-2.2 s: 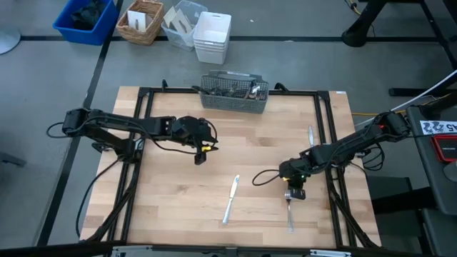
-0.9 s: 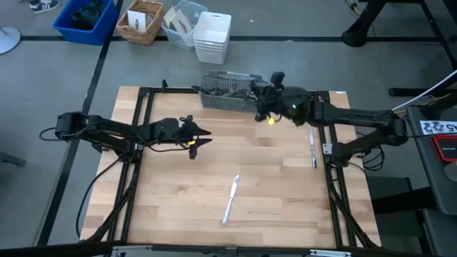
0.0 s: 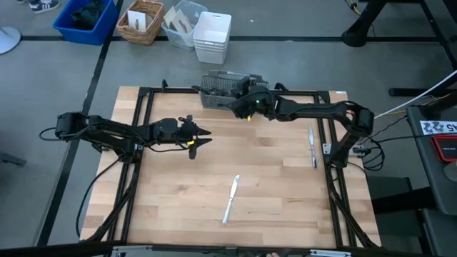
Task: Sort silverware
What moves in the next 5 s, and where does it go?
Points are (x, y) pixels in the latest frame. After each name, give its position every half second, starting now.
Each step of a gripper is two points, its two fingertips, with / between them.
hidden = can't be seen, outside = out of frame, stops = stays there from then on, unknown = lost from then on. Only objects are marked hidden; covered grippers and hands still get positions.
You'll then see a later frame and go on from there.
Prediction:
silver table knife: (231, 199) (231, 199) (231, 199) (231, 199) (231, 199) (231, 199) (231, 199) (231, 199) (227, 196) (221, 192) (221, 193)
robot's left gripper: (211, 134)/(212, 139) (211, 134)/(212, 139) (212, 133)/(213, 138) (222, 135)/(222, 141) (243, 160)/(244, 165) (238, 191)/(240, 196) (237, 210)/(239, 213) (232, 208)/(235, 210) (229, 203)/(233, 206) (214, 196)/(218, 199) (216, 189)/(221, 192)
robot's right gripper: (232, 90)/(232, 90) (232, 94)/(231, 90) (236, 88)/(235, 85) (256, 100)/(256, 96) (269, 167)/(267, 162) (279, 176)/(277, 171) stops

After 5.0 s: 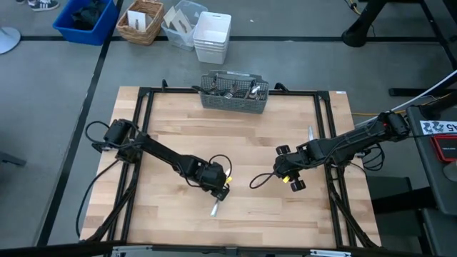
silver table knife: (221, 193) (221, 193) (221, 193) (221, 193) (221, 193) (218, 191) (212, 187) (213, 186) (218, 183) (220, 180) (219, 179)
robot's left gripper: (216, 189)/(221, 192) (219, 190)/(224, 193) (220, 190)/(224, 193) (220, 189)/(224, 192) (219, 191)/(224, 194) (216, 188)/(220, 192) (209, 185)/(211, 186) (212, 183)/(213, 184) (220, 180)/(221, 181) (221, 177)/(221, 177) (219, 181)/(220, 183)

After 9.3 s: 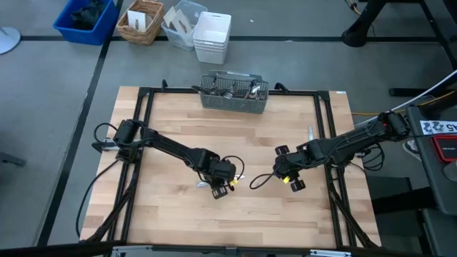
silver table knife: (220, 181) (220, 181) (220, 181) (220, 181) (219, 180) (219, 179) (219, 178) (220, 178) (222, 178) (225, 167) (221, 142)
robot's left gripper: (219, 180)/(220, 184) (217, 177)/(218, 182) (215, 176)/(217, 182) (217, 176)/(218, 182) (216, 177)/(217, 183) (216, 180)/(216, 181) (216, 179)/(217, 180) (218, 179)/(218, 181) (219, 178)/(220, 179) (223, 169)/(224, 171) (221, 144)/(222, 145)
robot's right gripper: (280, 176)/(279, 172) (280, 176)/(279, 172) (285, 175)/(284, 171) (286, 175)/(285, 170) (286, 175)/(285, 170) (286, 175)/(284, 170) (284, 175)/(282, 171) (284, 175)/(282, 171) (285, 175)/(284, 170) (287, 174)/(285, 170) (289, 168)/(288, 163)

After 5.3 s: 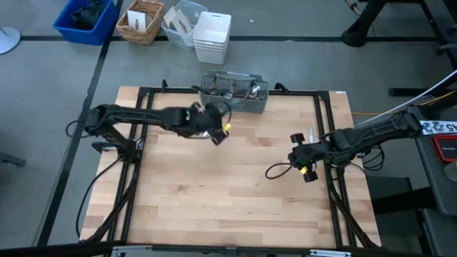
silver table knife: (215, 123) (218, 77) (212, 61) (207, 67) (208, 72) (213, 75) (214, 87) (216, 91) stops
robot's left gripper: (217, 120)/(218, 121) (214, 82)/(216, 83) (209, 63)/(211, 64) (205, 68)/(207, 68) (206, 73)/(208, 74) (212, 76)/(213, 76) (211, 76)/(215, 78) (217, 78)/(221, 81) (221, 97)/(224, 101) (220, 149)/(220, 154) (217, 155)/(217, 160)
robot's right gripper: (290, 164)/(288, 159) (289, 162)/(288, 157) (289, 162)/(288, 157) (289, 162)/(287, 157) (287, 162)/(286, 157) (287, 162)/(286, 157) (287, 162)/(286, 157) (287, 162)/(286, 157) (288, 166)/(288, 161) (295, 150)/(298, 147) (298, 148)/(302, 147)

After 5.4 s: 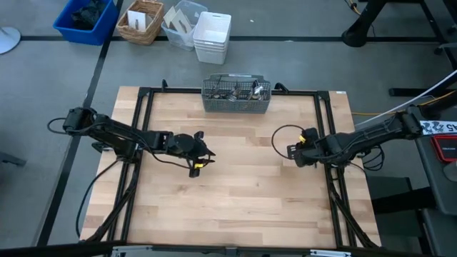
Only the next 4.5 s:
silver table knife: (313, 147) (313, 147) (313, 147) (313, 147) (309, 148) (305, 149) (285, 158) (264, 172) (261, 175) (259, 177)
robot's left gripper: (215, 156)/(215, 161) (216, 155)/(215, 161) (216, 155)/(215, 161) (216, 155)/(215, 161) (216, 155)/(215, 161) (216, 155)/(215, 161) (216, 155)/(215, 161) (216, 155)/(215, 161) (219, 155)/(218, 160) (233, 158)/(233, 163)
robot's right gripper: (296, 147)/(300, 146) (303, 141)/(307, 139) (310, 140)/(314, 138) (314, 141)/(317, 139) (314, 147)/(318, 144) (305, 148)/(309, 146) (286, 155)/(290, 153) (264, 168)/(267, 166) (253, 171)/(256, 169) (261, 162)/(263, 159)

